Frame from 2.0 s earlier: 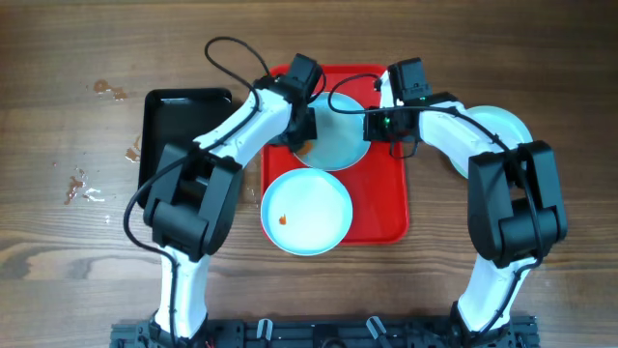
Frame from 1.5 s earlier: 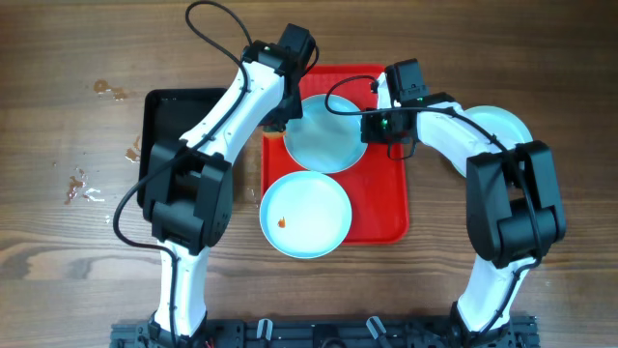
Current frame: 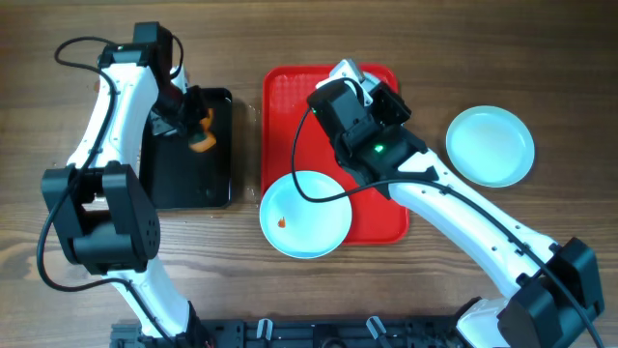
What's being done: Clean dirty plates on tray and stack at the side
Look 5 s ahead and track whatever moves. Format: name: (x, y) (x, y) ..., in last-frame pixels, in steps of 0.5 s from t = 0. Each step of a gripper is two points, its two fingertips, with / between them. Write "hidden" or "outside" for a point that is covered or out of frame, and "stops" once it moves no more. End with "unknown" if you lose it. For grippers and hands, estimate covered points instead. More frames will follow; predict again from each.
light blue plate: (359, 104) (365, 126) (366, 133) (367, 134) (364, 136) (365, 133) (356, 133) (346, 136) (337, 137) (349, 125) (372, 122)
orange and green sponge: (202, 132) (261, 114) (315, 120) (329, 133) (308, 125) (242, 128) (206, 164) (203, 171) stops
robot's left gripper: (202, 129)/(203, 129) (260, 113)/(261, 113) (325, 122)/(326, 122) (343, 139)/(343, 139) (321, 131)/(321, 131) (241, 121)/(241, 121) (198, 171)/(198, 171) (194, 170)/(204, 165) (179, 176)/(219, 159) stops
robot's right gripper: (387, 92)/(387, 92) (393, 107)/(393, 106) (403, 114)/(403, 114) (403, 114)/(404, 114) (399, 117)/(399, 117) (404, 112)/(404, 111) (384, 104)/(384, 104) (385, 118)/(387, 117) (369, 140)/(383, 137) (379, 128)/(380, 128) (391, 81)/(392, 81)

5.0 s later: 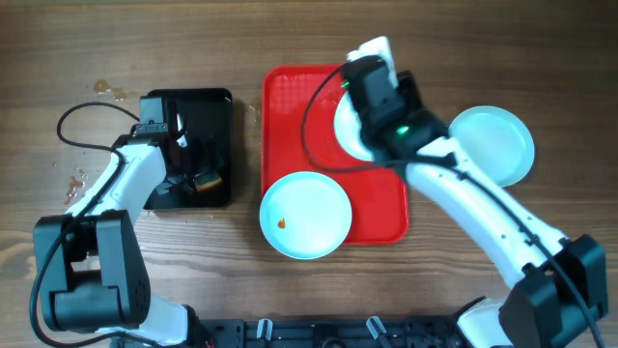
light blue plate: (372, 122) (375, 125) (374, 125) (369, 112) (366, 96) (370, 80) (371, 80) (382, 79) (424, 76) (475, 86) (493, 135)
robot's right gripper: (391, 81)/(392, 81) (421, 85)/(445, 82) (409, 122)/(425, 125) (416, 121)/(417, 121) (401, 79)/(401, 79) (398, 75)/(398, 75) (398, 75)/(398, 75) (398, 75)/(398, 75) (396, 79)/(396, 79) (527, 106)/(527, 106) (521, 147)/(532, 160)

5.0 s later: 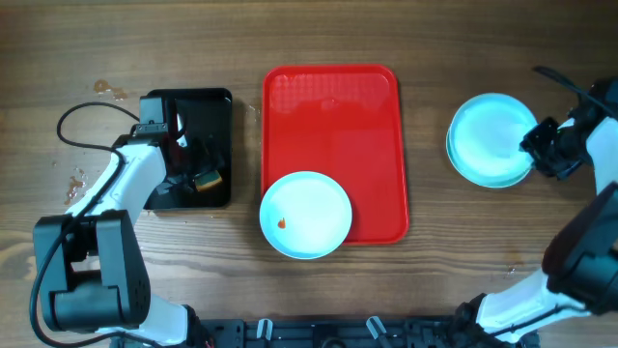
light blue plate: (305, 215) (305, 215) (311, 212) (318, 194) (324, 170) stops
orange and green sponge: (206, 170) (206, 170) (206, 170) (206, 170) (206, 170) (204, 171) (201, 175) (197, 178) (196, 185) (198, 180) (199, 170)
robot's left gripper: (179, 176)/(219, 159) (179, 176)/(219, 159) (179, 176)/(219, 159) (179, 176)/(219, 159) (179, 176)/(219, 159) (185, 178)/(224, 160) (196, 167)/(196, 167) (184, 170)/(208, 166) (195, 178)/(199, 178) (199, 177)/(199, 177) (196, 166)/(196, 166)
robot's right gripper: (521, 147)/(532, 160) (391, 157)/(413, 156) (348, 217)/(362, 214) (359, 172)/(360, 172) (358, 170)/(374, 170) (351, 161)/(370, 154) (360, 158)/(380, 155) stops

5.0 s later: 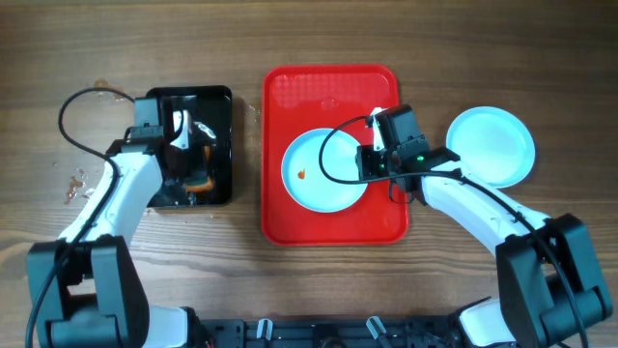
light blue plate: (324, 170) (324, 170) (325, 170) (327, 170) (326, 168) (325, 171) (323, 174) (335, 164) (355, 147) (351, 137) (346, 131)
orange and green sponge: (199, 170) (229, 145) (264, 132) (309, 158) (321, 169) (283, 158) (245, 147) (215, 152) (190, 170) (185, 173) (185, 173)
robot's left gripper: (196, 166)/(196, 166) (201, 173)/(201, 173) (271, 127)/(271, 127) (315, 161)/(315, 161) (319, 168)/(319, 168) (281, 160)/(281, 160) (258, 141)/(259, 141) (178, 150)/(179, 150) (165, 173)/(207, 158) stops
robot's right gripper: (358, 159)/(377, 156) (358, 159)/(377, 156) (364, 170)/(376, 169) (366, 170)/(370, 170) (366, 170)/(368, 170) (359, 173)/(360, 173) (363, 172)/(364, 172) (366, 172)/(366, 172) (401, 125)/(401, 125) (373, 121)/(373, 121) (365, 112)/(365, 112)

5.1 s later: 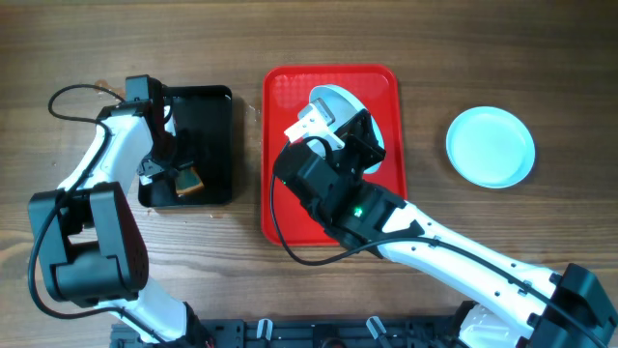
light blue plate: (346, 130) (345, 130) (345, 130) (349, 125) (377, 115) (423, 121) (471, 140) (491, 146) stops
robot's right gripper: (364, 112)/(365, 112) (365, 112)/(365, 112) (363, 113)/(364, 112) (361, 113)/(361, 113) (402, 110)/(402, 110) (528, 117)/(528, 118) (515, 128)/(538, 155) (437, 152)/(477, 162) (454, 155)/(503, 158) (457, 183)/(504, 188) (441, 177)/(486, 177)

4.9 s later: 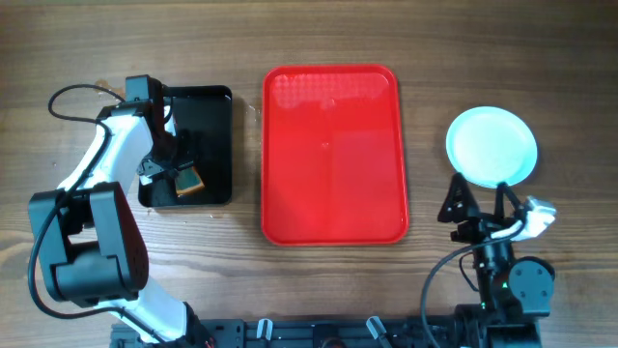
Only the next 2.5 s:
robot's left gripper: (165, 173)/(207, 158) (165, 173)/(207, 158) (166, 172)/(207, 158) (149, 149)/(201, 138) (138, 183)/(190, 175) (148, 188)/(198, 182)
robot's right gripper: (456, 174)/(498, 181) (431, 179)/(477, 175) stops

